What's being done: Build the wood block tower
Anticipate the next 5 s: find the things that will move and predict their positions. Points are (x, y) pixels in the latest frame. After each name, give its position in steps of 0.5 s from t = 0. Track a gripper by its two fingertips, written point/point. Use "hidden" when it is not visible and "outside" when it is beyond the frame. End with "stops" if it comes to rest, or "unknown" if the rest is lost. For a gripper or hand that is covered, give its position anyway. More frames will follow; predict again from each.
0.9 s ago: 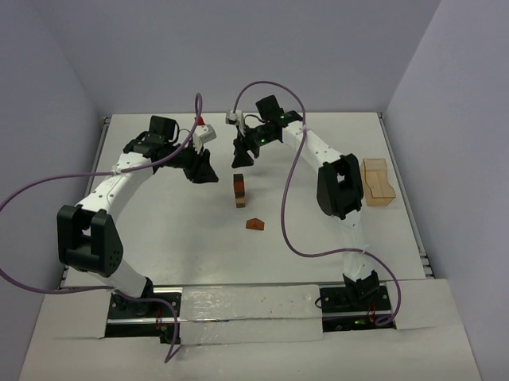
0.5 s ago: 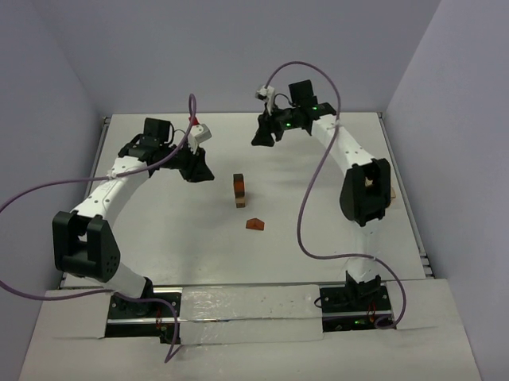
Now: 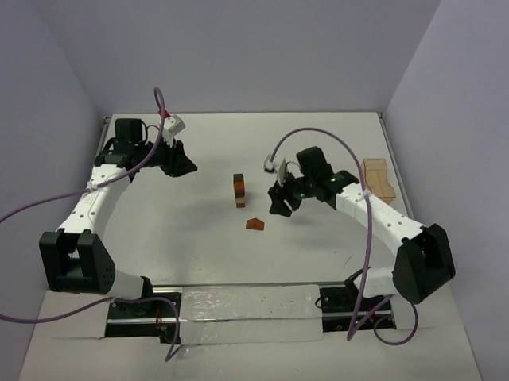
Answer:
orange-brown wooden roof block: (255, 225) (255, 225) hidden hidden hidden hidden (243, 206) (241, 195) hidden (242, 182) (241, 181)
robot's left gripper: (193, 163)/(198, 168) (186, 161)/(197, 172) (185, 161)/(197, 173) (185, 161)/(197, 173) (185, 160)/(197, 173) (185, 160)/(197, 173) (180, 161)/(195, 175) (164, 153)/(185, 155) (156, 150)/(179, 151) stops
robot's right gripper: (269, 211)/(275, 198) (257, 230)/(263, 216) (250, 232)/(256, 217) (250, 230)/(255, 218) (251, 231)/(255, 220) (253, 230)/(255, 222) (248, 219)/(253, 210) (244, 196)/(253, 191) (234, 179)/(245, 177) (237, 182)/(247, 181) (236, 178)/(246, 177)

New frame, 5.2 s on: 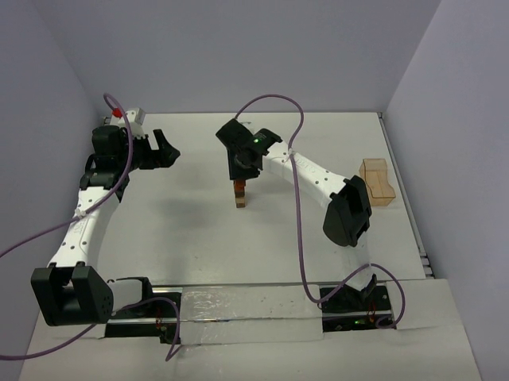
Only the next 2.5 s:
robot's right gripper: (236, 178)/(246, 177) (236, 180)/(246, 179) (236, 181)/(246, 180) (235, 181)/(246, 180) (226, 184)/(252, 181) (252, 168)/(280, 159)

